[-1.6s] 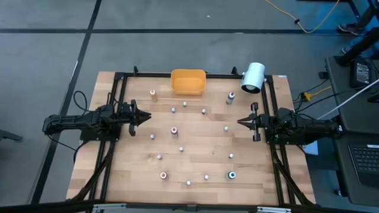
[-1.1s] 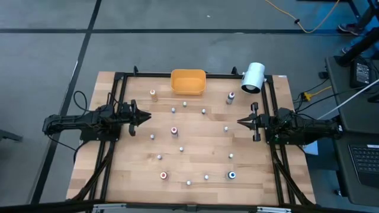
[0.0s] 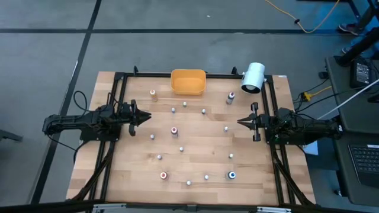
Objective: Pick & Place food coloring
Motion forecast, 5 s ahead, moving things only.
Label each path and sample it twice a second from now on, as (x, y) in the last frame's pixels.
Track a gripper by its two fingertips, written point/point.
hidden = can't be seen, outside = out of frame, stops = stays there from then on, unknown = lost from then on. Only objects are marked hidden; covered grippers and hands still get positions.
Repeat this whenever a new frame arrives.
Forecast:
robot's left gripper: (152, 115)/(152, 117) (152, 115)/(152, 117) (152, 115)/(152, 117) (151, 111)/(152, 113) (145, 96)/(146, 98) (136, 86)/(138, 88) (126, 75)/(128, 78) (134, 80)/(136, 83) (143, 79)/(146, 84) (146, 80)/(150, 86) (156, 83)/(159, 90)
robot's right gripper: (237, 122)/(237, 121) (237, 122)/(237, 121) (237, 122)/(237, 121) (237, 122)/(237, 121) (239, 119)/(239, 118) (242, 113)/(242, 111) (245, 96)/(246, 95) (240, 96)/(240, 95) (239, 97)/(240, 96) stops

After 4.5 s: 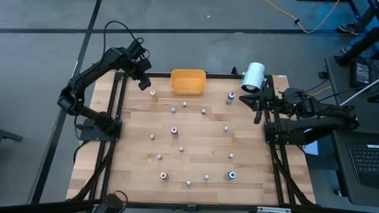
robot's left gripper: (146, 80)/(150, 86) (156, 83)/(159, 90) (166, 88)/(167, 97) (169, 96)/(170, 105) (173, 104)/(174, 112) (174, 106)/(174, 113) (174, 107)/(174, 113) (174, 108)/(174, 110) (174, 92)/(175, 94) (175, 75)/(176, 77) (181, 66)/(181, 68)

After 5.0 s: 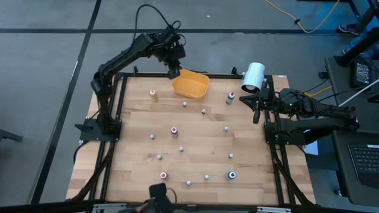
robot's left gripper: (181, 66)/(181, 68) (182, 70)/(183, 72) (184, 77)/(184, 79) (184, 78)/(185, 80) (184, 79)/(184, 81) (184, 80)/(184, 82) (183, 80)/(184, 83) (183, 75)/(185, 79) (186, 70)/(186, 74) (184, 89)/(183, 93) (182, 101)/(182, 105)

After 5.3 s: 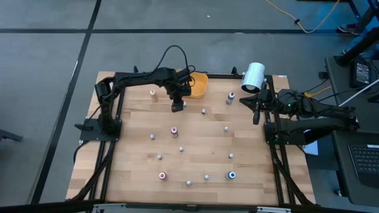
robot's left gripper: (182, 103)/(182, 107) (183, 101)/(184, 108) (185, 102)/(186, 109) (186, 101)/(187, 107) (186, 102)/(186, 105) (191, 97)/(191, 99) (188, 77)/(188, 79) (180, 66)/(181, 68) (180, 72)/(181, 74) (179, 81)/(180, 83) (180, 83)/(181, 85)

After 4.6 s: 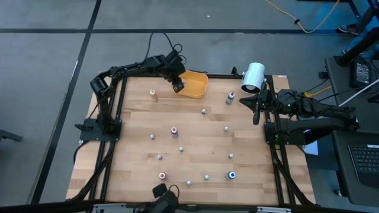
robot's left gripper: (181, 82)/(182, 84) (180, 84)/(181, 86) (180, 85)/(181, 87) (179, 85)/(181, 88) (182, 77)/(183, 80) (174, 74)/(175, 78) (160, 92)/(159, 96) (151, 113)/(151, 118) (149, 125)/(150, 129) (150, 130)/(151, 137) (150, 133)/(151, 140)

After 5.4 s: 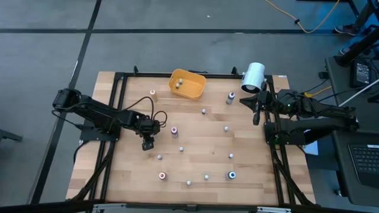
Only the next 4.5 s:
robot's left gripper: (153, 134)/(154, 141) (153, 136)/(154, 139) (159, 127)/(159, 130) (159, 105)/(159, 107) (161, 88)/(162, 90) (175, 74)/(176, 76) (179, 77)/(180, 79) (182, 82)/(182, 84) (183, 84)/(183, 86) (184, 84)/(185, 87)

